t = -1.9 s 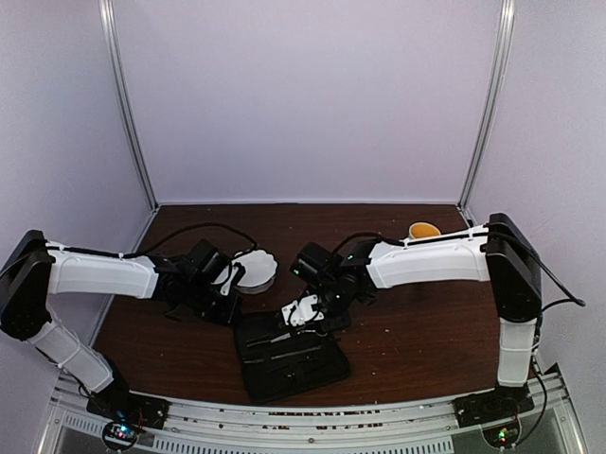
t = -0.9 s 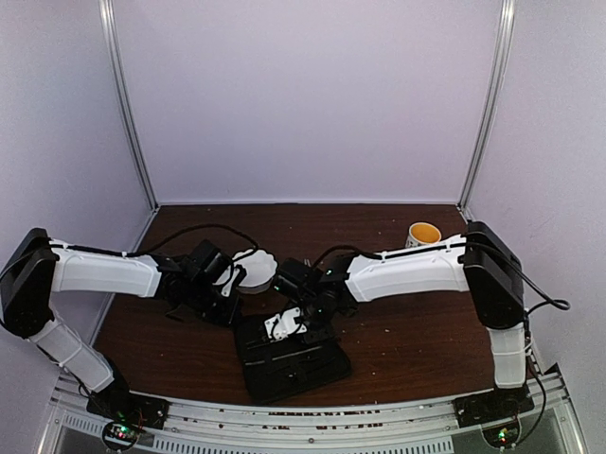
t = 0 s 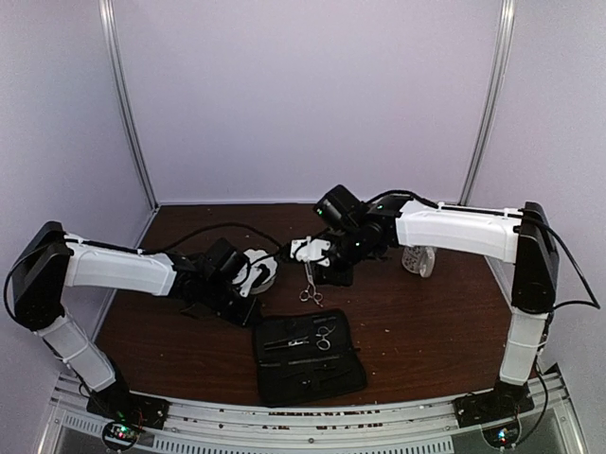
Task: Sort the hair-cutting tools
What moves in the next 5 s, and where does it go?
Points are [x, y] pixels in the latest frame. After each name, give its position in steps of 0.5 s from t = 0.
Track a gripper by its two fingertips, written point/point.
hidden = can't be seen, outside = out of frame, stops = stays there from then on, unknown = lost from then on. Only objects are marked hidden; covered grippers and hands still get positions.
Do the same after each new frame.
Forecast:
silver thinning scissors: [311, 286] [311, 286] [311, 286] [311, 286] [309, 286] [300, 287] [274, 307] [244, 329] [234, 335] [228, 337] [225, 325]
left gripper: [253, 326]/[260, 319] [270, 308]/[284, 302] [307, 261]/[319, 257] [307, 271]/[320, 273] [309, 280]/[316, 282] [303, 285]/[309, 287] [277, 306]/[283, 307] [244, 328]/[250, 328] [235, 338]/[241, 338] [228, 337]/[234, 337] [225, 324]/[235, 323]
right gripper: [317, 284]/[346, 286] [342, 279]/[370, 282] [379, 273]/[409, 285] [380, 279]/[412, 291] [379, 283]/[411, 293] [378, 284]/[410, 295] [378, 286]/[410, 296] [377, 287]/[409, 297] [376, 289]/[407, 298] [374, 291]/[405, 300] [366, 303]/[393, 310]

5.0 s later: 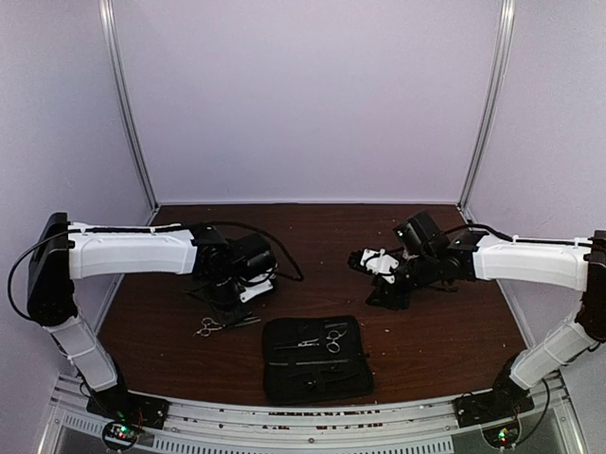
silver thinning scissors: [224, 325] [227, 326] [224, 325] [223, 324] [225, 322] [230, 321] [255, 317] [259, 327] [263, 331] [278, 329] [290, 329]
left gripper: [224, 323]/[234, 323] [232, 327]/[243, 323] [225, 331]/[230, 325] [224, 329]/[227, 325] [224, 327]/[228, 323] [228, 325]/[232, 321] [254, 322]/[258, 318] [259, 331]/[263, 327] [265, 334]/[268, 331] [280, 332]/[284, 328] [290, 331]/[294, 327]
right gripper: [366, 303]/[393, 309] [361, 311]/[388, 315] [362, 314]/[389, 317] [362, 315]/[390, 317] stops

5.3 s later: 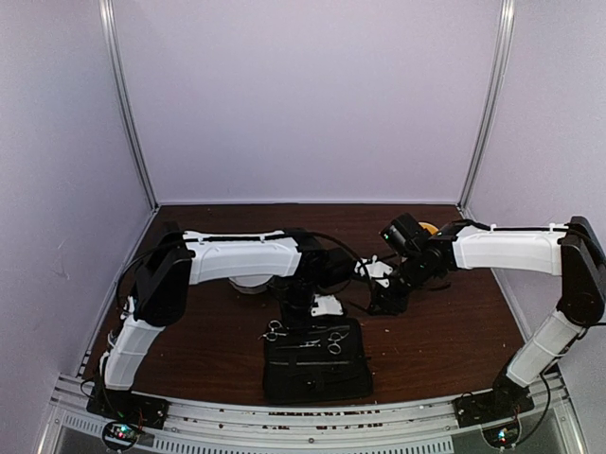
silver cutting scissors: [317, 344] [317, 344] [317, 344] [317, 344] [317, 344] [319, 346] [325, 352] stops
silver thinning scissors: [297, 330] [299, 331] [301, 331] [301, 331] [302, 331] [309, 332] [319, 337] stops
left gripper: [294, 331]/[298, 327] [292, 333]/[296, 326] [286, 332]/[290, 323] [264, 334]/[271, 330] [265, 336]/[271, 333] [275, 334]/[281, 332] [286, 337]/[293, 334] [273, 320]/[290, 318] [246, 265]/[257, 265] [238, 252]/[247, 253] [237, 253]/[245, 254]
right gripper: [367, 314]/[393, 315] [367, 314]/[393, 315] [367, 314]/[393, 315] [367, 314]/[393, 315] [367, 315]/[393, 316] [367, 315]/[393, 316] [367, 315]/[393, 316] [364, 319]/[390, 318] [347, 326]/[372, 322] [331, 329]/[350, 323] [329, 332]/[341, 327]

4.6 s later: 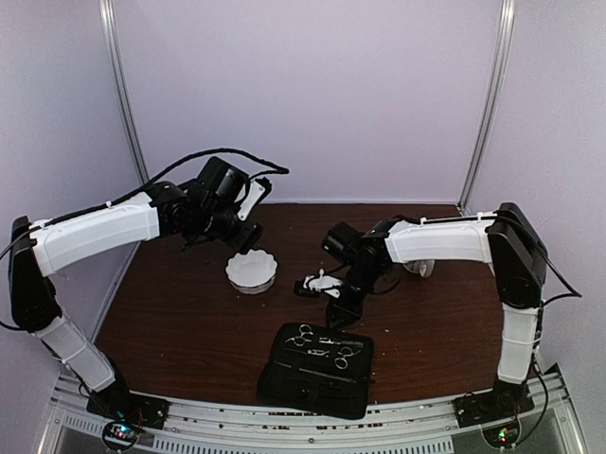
black zippered tool case: [316, 371] [316, 371] [317, 368] [322, 352] [325, 340] [326, 340] [326, 340] [322, 342] [309, 347] [294, 358] [291, 360]
silver cutting scissors: [327, 354] [327, 354] [327, 351] [329, 337] hidden hidden hidden hidden hidden hidden hidden
silver thinning scissors: [322, 339] [322, 339] [322, 335] [323, 319] hidden hidden hidden hidden hidden hidden hidden
left gripper: [238, 253]/[246, 253] [237, 253]/[245, 254] [237, 253]/[244, 254] [236, 254]/[243, 254] [235, 254]/[243, 254] [247, 266]/[256, 265] [279, 315]/[293, 312] [283, 340]/[297, 336] [271, 350]/[283, 346] [257, 380]/[261, 360] [258, 387]/[264, 366]
right gripper: [328, 329]/[346, 323] [329, 333]/[340, 328] [332, 330]/[338, 327] [337, 312]/[343, 309] [344, 319]/[349, 316] [342, 353]/[357, 351] [367, 318]/[377, 318] [366, 325]/[372, 325] [358, 337]/[363, 337] [348, 340]/[353, 341] [352, 349]/[357, 350]

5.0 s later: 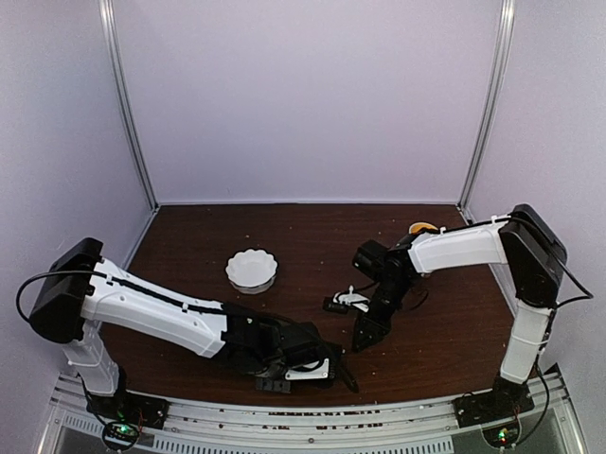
black zippered tool case: [291, 360] [291, 360] [291, 360] [292, 358] [292, 349] [292, 336] [285, 333] [277, 330] [276, 331] [275, 332] [264, 336]
left gripper: [259, 388]/[264, 366] [259, 388]/[264, 366] [259, 388]/[264, 366] [262, 388]/[266, 365] [267, 380]/[270, 358] [274, 367]/[276, 346] [268, 365]/[270, 344] [260, 363]/[263, 343] [281, 361]/[282, 343] [285, 361]/[286, 343] [264, 361]/[266, 343]
right gripper: [352, 350]/[358, 351] [345, 356]/[351, 355] [342, 356]/[348, 356] [345, 354]/[350, 354] [345, 343]/[352, 343] [344, 328]/[352, 329] [353, 331]/[361, 332] [364, 337]/[370, 337] [349, 324]/[359, 325] [344, 328]/[350, 328] [342, 324]/[346, 324]

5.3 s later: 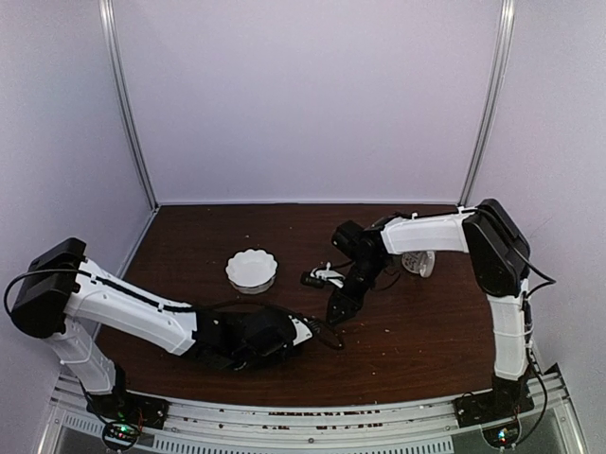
black zippered tool case: [258, 338] [254, 340] [253, 340] [257, 342] [261, 343] [263, 343] [266, 334] [269, 327] [274, 323] [277, 319] [278, 317]
left gripper: [256, 363]/[258, 344] [243, 366]/[245, 346] [241, 366]/[244, 346] [248, 368]/[251, 348] [255, 370]/[257, 350] [256, 370]/[258, 350] [258, 362]/[258, 342] [270, 353]/[267, 334] [280, 348]/[277, 329] stops
right gripper: [326, 325]/[330, 325] [312, 334]/[316, 334] [305, 331]/[310, 332] [312, 331]/[317, 332] [320, 332]/[325, 333] [325, 333]/[329, 334] [323, 315]/[328, 316] [320, 305]/[326, 307] [325, 306]/[331, 308] [329, 309]/[335, 311] [331, 311]/[337, 313]

